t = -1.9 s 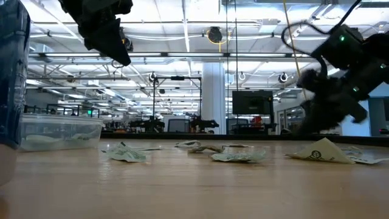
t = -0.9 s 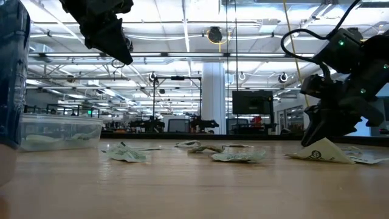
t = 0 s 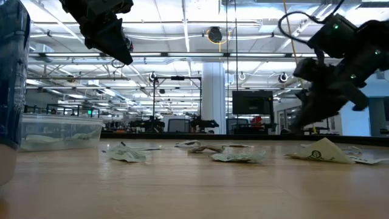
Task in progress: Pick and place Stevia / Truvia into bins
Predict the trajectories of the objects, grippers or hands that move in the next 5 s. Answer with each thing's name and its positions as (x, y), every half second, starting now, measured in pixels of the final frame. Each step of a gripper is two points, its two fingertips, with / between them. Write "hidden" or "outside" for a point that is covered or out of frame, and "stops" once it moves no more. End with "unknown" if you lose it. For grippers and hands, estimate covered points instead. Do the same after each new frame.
small pale green sweetener packet: (313, 147) (312, 147) (310, 145) (279, 94) (251, 76) (224, 70) (202, 65) (200, 64) (197, 62) (194, 61) (187, 65)
robot's left gripper: (131, 64)/(132, 63) (130, 67)/(132, 67) (131, 71)/(132, 70) (145, 60)/(147, 59) (160, 66)/(162, 63) (182, 76)/(188, 70) (192, 73)/(198, 65) (191, 73)/(198, 66) (195, 69)/(201, 61) (196, 67)/(199, 63) (197, 66)/(198, 66)
robot's right gripper: (294, 126)/(293, 126) (316, 143)/(313, 142) (315, 149)/(315, 149) (272, 94)/(272, 94) (230, 66)/(230, 66) (201, 66)/(202, 66) (201, 64)/(201, 64) (201, 64)/(201, 64) (198, 56)/(198, 56) stops

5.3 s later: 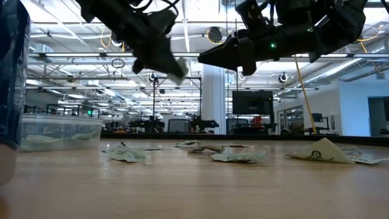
small pale green sweetener packet: (179, 71) (72, 98) (52, 127) (51, 134) (50, 135) stops
flat pale green sweetener packet: (238, 146) (238, 146) (238, 146) (237, 146) (237, 146) (237, 145) (224, 129) (208, 109) (201, 99) (200, 96) (199, 95)
robot's left gripper: (181, 76)/(181, 76) (72, 106)/(73, 106) (64, 119)/(66, 118) (83, 108)/(86, 106) (127, 77)/(129, 75) (129, 78)/(131, 77) (129, 78)/(131, 76) (140, 73)/(140, 72) (170, 70)/(170, 68) (190, 94)/(192, 95) (197, 92)/(198, 92)
robot's right gripper: (198, 59)/(200, 57) (202, 71)/(204, 68) (202, 71)/(204, 67) (206, 82)/(207, 77) (235, 129)/(235, 126) (235, 148)/(235, 146) (232, 148)/(233, 147) (209, 119)/(209, 120) (201, 94)/(200, 95) (199, 91)/(199, 92) (199, 90)/(199, 92)

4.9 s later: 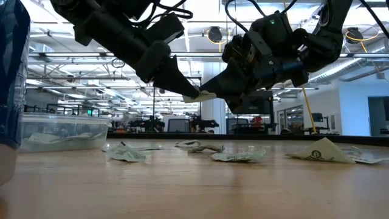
flat pale green sweetener packet: (199, 95) (198, 96) (175, 109) (86, 102) (64, 121) (62, 128) (60, 130) stops
crumpled green sweetener packet: (346, 150) (346, 150) (346, 150) (346, 150) (346, 150) (348, 150) (350, 150) (348, 149) (340, 148) (332, 147) (322, 148)
robot's left gripper: (196, 94)/(197, 95) (198, 93)/(198, 93) (174, 106)/(174, 106) (87, 89)/(86, 89) (63, 119)/(63, 119) (74, 117)/(74, 116) (110, 78)/(111, 75) (118, 70)/(120, 66) (122, 68)/(124, 65) (122, 68)/(124, 65) (145, 47)/(146, 42)
robot's right gripper: (199, 90)/(199, 92) (200, 89)/(199, 93) (202, 94)/(201, 102) (207, 103)/(206, 110) (213, 112)/(210, 117) (246, 110)/(242, 112) (328, 148)/(321, 147) (342, 139)/(334, 139) (365, 155)/(357, 154) (329, 139)/(329, 139) (287, 112)/(287, 112)

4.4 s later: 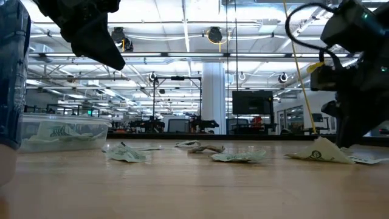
crumpled green sweetener packet: (334, 147) (324, 148) (314, 150) (310, 149) (305, 141) (259, 86) (234, 66) (231, 62) (231, 60) (211, 59) (176, 59)
robot's left gripper: (122, 68)/(124, 65) (143, 49)/(144, 44) (141, 53)/(142, 49) (141, 53)/(142, 49) (142, 55)/(144, 52) (160, 42)/(163, 36) (197, 48)/(200, 42) (226, 59)/(230, 54) (230, 62)/(234, 59) (232, 62)/(232, 62) (215, 67)/(215, 67)
robot's right gripper: (343, 147)/(342, 147) (276, 97)/(276, 97) (320, 119)/(310, 121) (329, 152)/(311, 151) (313, 146)/(312, 146) (259, 89)/(259, 89) (233, 70)/(232, 71) (231, 66)/(231, 66) (231, 66)/(231, 66) (232, 65)/(230, 66) (234, 76)/(232, 76)

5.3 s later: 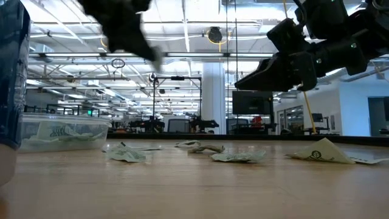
crumpled green sweetener packet: (155, 60) (89, 105) (64, 126) (66, 130) (68, 134) stops
curled green sweetener packet: (188, 144) (188, 144) (188, 144) (188, 144) (188, 144) (188, 144) (188, 144) (187, 140) (185, 134) (99, 93) (52, 123)
robot's left gripper: (155, 61)/(155, 61) (65, 109)/(65, 109) (69, 118)/(71, 118) (114, 89)/(116, 88) (162, 79)/(163, 77) (183, 112)/(185, 111) (192, 136)/(194, 141) (189, 137)/(191, 141) (186, 134)/(187, 134) (102, 94)/(102, 94) (52, 118)/(52, 118)
robot's right gripper: (237, 87)/(235, 86) (238, 90)/(236, 89) (238, 90)/(236, 89) (239, 88)/(236, 89) (240, 89)/(236, 90) (239, 88)/(236, 89) (239, 89)/(236, 89) (242, 94)/(238, 94) (242, 95)/(238, 95) (247, 104)/(242, 104) (247, 104)/(243, 105)

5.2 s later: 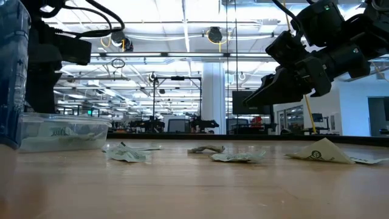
folded sweetener packet with logo: (321, 151) (321, 151) (321, 151) (322, 153) (320, 153) (317, 153) (312, 152) (297, 148) (273, 130) (235, 93) (212, 71)
thin printed sweetener packet: (368, 160) (368, 160) (368, 160) (364, 159) (359, 158) stops
robot's left gripper: (51, 122)/(51, 123) (83, 111)/(86, 112) (114, 94)/(116, 95) (117, 92)/(120, 92) (118, 92)/(120, 92) (118, 92)/(120, 92) (118, 92)/(120, 92) (118, 92)/(120, 92) (131, 85)/(132, 85) (174, 59)/(175, 56) (204, 73)/(206, 72)
robot's right gripper: (247, 104)/(243, 105) (250, 96)/(241, 97) (341, 110)/(312, 117) (337, 121)/(310, 125) (332, 162)/(305, 159) (319, 148)/(296, 141) (317, 155)/(297, 145) (305, 154)/(294, 148) (273, 123)/(273, 123) (225, 72)/(225, 72) (220, 68)/(220, 68)

